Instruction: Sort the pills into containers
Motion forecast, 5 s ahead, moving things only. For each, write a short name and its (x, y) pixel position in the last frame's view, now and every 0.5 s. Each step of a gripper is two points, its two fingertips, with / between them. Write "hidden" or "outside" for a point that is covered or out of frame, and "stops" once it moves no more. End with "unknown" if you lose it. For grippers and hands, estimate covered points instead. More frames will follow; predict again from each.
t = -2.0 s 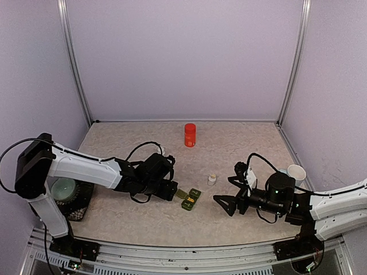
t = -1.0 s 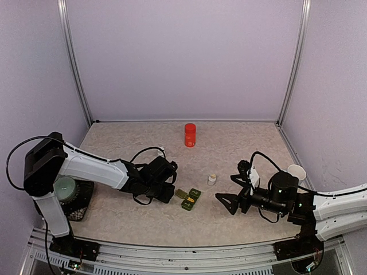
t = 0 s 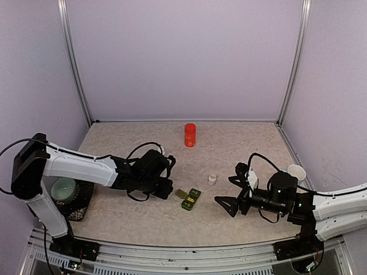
white bottle cap: hidden (183, 184) (207, 223) (229, 252) (233, 257) hidden hidden hidden hidden hidden hidden
robot's left gripper: (168, 188)/(172, 190) (185, 184)/(188, 184) (195, 184)/(198, 184) (188, 190)/(200, 194) (212, 216)/(226, 237) (226, 237)/(230, 257) (234, 246)/(236, 262) (231, 251)/(232, 260) stops
robot's right gripper: (215, 198)/(229, 179) (202, 205)/(213, 179) (190, 197)/(198, 176) (210, 208)/(218, 191) (236, 212)/(248, 203) (249, 202)/(263, 197) (253, 199)/(267, 194) (256, 197)/(269, 192) (258, 197)/(272, 192) stops

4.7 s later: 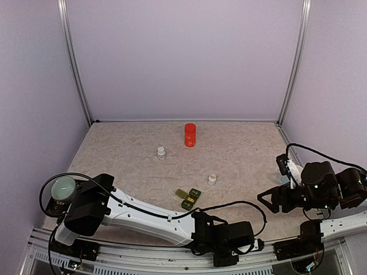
robot's left gripper: (233, 251)/(233, 261) (234, 252)/(234, 261) (233, 252)/(234, 259) (225, 221)/(227, 227) (199, 167)/(203, 171) (194, 152)/(198, 155) (192, 153)/(197, 156) (191, 151)/(196, 153) (190, 148)/(195, 151) (191, 150)/(196, 152) (192, 151)/(197, 154)
robot's right gripper: (259, 197)/(272, 192) (259, 197)/(272, 192) (259, 196)/(272, 192) (248, 192)/(268, 184) (243, 180)/(265, 172) (225, 190)/(246, 181) (208, 190)/(226, 181) (206, 183)/(222, 177) (207, 185)/(220, 180) (209, 185)/(217, 180) (207, 184)/(217, 178)

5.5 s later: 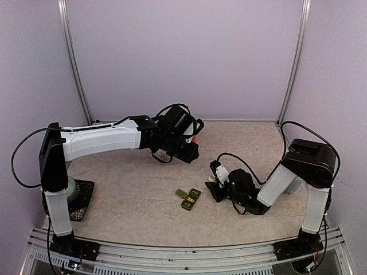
robot's left gripper: (192, 154)/(197, 157) (205, 163)/(209, 165) (215, 168)/(219, 171) (211, 170)/(215, 174) (212, 172)/(216, 175) (211, 175)/(215, 178) (210, 174)/(214, 178) (199, 171)/(203, 175) (191, 174)/(197, 179) (189, 172)/(196, 178) (188, 172)/(195, 177)
robot's right gripper: (206, 183)/(215, 178) (213, 185)/(232, 175) (234, 185)/(255, 180) (236, 184)/(258, 180) (237, 183)/(258, 180) (237, 181)/(259, 178) (238, 180)/(259, 178) (236, 182)/(257, 178) stops

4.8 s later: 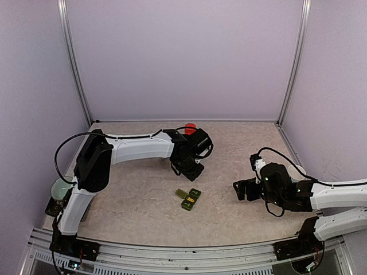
robot's left gripper: (188, 172)/(195, 177) (188, 172)/(194, 177) (188, 173)/(194, 177) (189, 173)/(194, 176) (192, 169)/(197, 172) (209, 158)/(214, 161) (213, 162)/(218, 165) (215, 163)/(220, 166) (216, 163)/(221, 166) (216, 163)/(221, 166) (213, 161)/(222, 166)
robot's right gripper: (234, 184)/(255, 179) (234, 183)/(255, 178) (234, 183)/(255, 178) (234, 183)/(255, 178) (224, 184)/(242, 173) (217, 183)/(233, 166) (214, 181)/(228, 162) (215, 177)/(227, 161) (213, 173)/(223, 160) (215, 171)/(220, 163) (215, 171)/(219, 165)

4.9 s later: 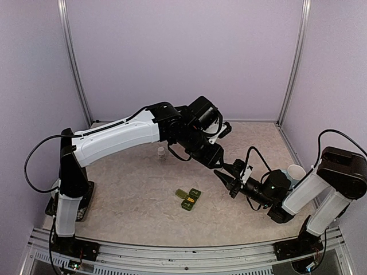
robot's left gripper: (214, 162)/(222, 166) (210, 158)/(226, 167) (206, 146)/(220, 151) (207, 150)/(220, 155) (210, 156)/(220, 160) (212, 160)/(220, 163) (212, 160)/(220, 163) (214, 161)/(219, 163) (214, 162)/(219, 164) (214, 153)/(219, 156) (218, 159)/(225, 163)

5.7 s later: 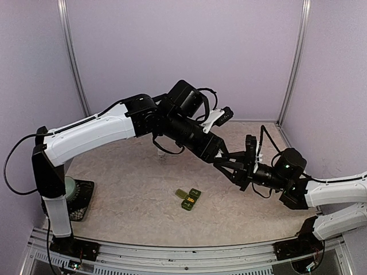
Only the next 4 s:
robot's left gripper: (219, 152)/(229, 159) (212, 140)/(226, 147) (203, 140)/(217, 145) (210, 141)/(225, 145) (212, 149)/(223, 154) (213, 150)/(223, 154) (213, 148)/(224, 153) (214, 147)/(222, 151) (216, 148)/(223, 151)

